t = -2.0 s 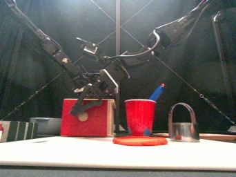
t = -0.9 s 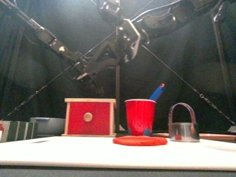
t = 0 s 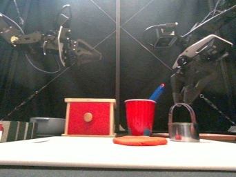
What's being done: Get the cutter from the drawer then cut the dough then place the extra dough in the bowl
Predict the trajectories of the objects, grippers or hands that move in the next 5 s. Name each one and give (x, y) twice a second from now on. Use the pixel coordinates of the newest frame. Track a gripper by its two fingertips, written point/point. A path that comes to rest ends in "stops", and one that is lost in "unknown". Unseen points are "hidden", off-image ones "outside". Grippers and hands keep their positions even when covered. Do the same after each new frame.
round metal cutter with handle: (184, 126) (181, 126) (147, 100) (144, 109) (140, 116) (137, 116) (134, 120) (120, 121) (107, 122) (108, 121) (110, 121)
robot's left gripper: (95, 56)/(96, 49) (97, 65)/(96, 58) (97, 68)/(95, 62) (96, 70)/(94, 64) (95, 71)/(93, 65) (95, 71)/(93, 65) (95, 71)/(93, 64) (97, 74)/(95, 62) (98, 69)/(97, 58) (93, 70)/(92, 60) (93, 71)/(92, 61)
robot's right gripper: (193, 95)/(178, 101) (178, 97)/(174, 99) (148, 73)/(145, 77) (141, 82)/(140, 86) (143, 86)/(141, 89) (140, 85)/(138, 88) (137, 85)/(134, 89) (137, 61)/(132, 74) (118, 66)/(115, 78) (117, 81)/(114, 92) (112, 81)/(110, 86)

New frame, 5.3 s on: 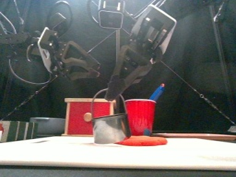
round metal cutter with handle: (111, 120) (126, 119) (140, 117) (135, 114) (135, 118) (136, 118) stops
robot's left gripper: (93, 71)/(92, 61) (93, 72)/(93, 62) (94, 72)/(95, 62) (94, 73)/(95, 63) (94, 73)/(95, 63) (94, 73)/(95, 63) (94, 73)/(95, 64) (97, 71)/(97, 61) (106, 73)/(106, 61) (102, 84)/(103, 73) (109, 90)/(111, 81)
robot's right gripper: (122, 78)/(120, 82) (140, 77)/(136, 82) (142, 81)/(138, 85) (137, 81)/(134, 85) (138, 84)/(135, 88) (144, 89)/(140, 92) (144, 90)/(141, 95) (140, 75)/(133, 87) (151, 53)/(139, 67) (151, 69)/(141, 80) (154, 82)/(144, 90)

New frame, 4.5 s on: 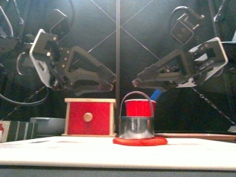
robot's left gripper: (102, 84)/(103, 73) (109, 90)/(111, 81) (114, 98)/(117, 90) (116, 101)/(120, 94) (117, 101)/(119, 98) (110, 123)/(109, 122) (107, 133)/(106, 133) (105, 138)/(104, 138) (109, 127)/(108, 126) (114, 122)/(115, 119) (118, 100)/(118, 94)
robot's right gripper: (151, 69)/(141, 80) (154, 82)/(144, 90) (150, 87)/(140, 94) (148, 95)/(140, 102) (150, 101)/(147, 102) (150, 106)/(148, 108) (153, 120)/(151, 120) (154, 125)/(152, 126) (153, 117)/(151, 118) (148, 105)/(143, 111) (148, 98)/(141, 107)

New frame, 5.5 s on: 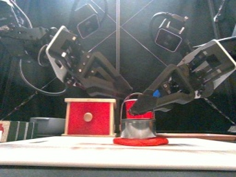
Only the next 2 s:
robot's left gripper: (114, 80)/(114, 72) (104, 96)/(104, 92) (107, 114)/(106, 113) (109, 125)/(109, 126) (108, 130)/(108, 132)
robot's right gripper: (142, 95)/(135, 103) (144, 89)/(136, 98) (149, 85)/(139, 95) (146, 87)/(136, 97) (143, 91)/(135, 99)

